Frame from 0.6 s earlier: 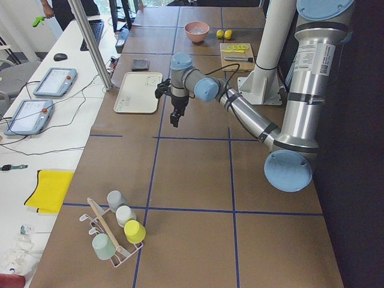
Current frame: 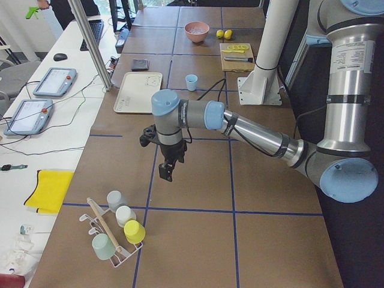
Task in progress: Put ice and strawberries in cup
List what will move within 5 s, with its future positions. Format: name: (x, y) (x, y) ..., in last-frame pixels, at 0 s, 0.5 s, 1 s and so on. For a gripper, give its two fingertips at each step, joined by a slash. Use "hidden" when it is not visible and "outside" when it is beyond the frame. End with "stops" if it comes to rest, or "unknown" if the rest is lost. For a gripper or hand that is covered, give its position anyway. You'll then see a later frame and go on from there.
robot's left gripper: (170, 178)/(181, 161) (180, 204)/(186, 182) (183, 204)/(188, 182) (184, 203)/(188, 180) (188, 203)/(192, 180) (188, 199)/(193, 177) (189, 199)/(193, 177) (186, 204)/(191, 182) (186, 208)/(187, 186) (188, 214)/(186, 191) (187, 215)/(186, 192)
robot's right gripper: (193, 6)/(191, 1) (195, 6)/(193, 1) (196, 6)/(194, 1) (198, 7)/(196, 2) (200, 8)/(197, 3) stops

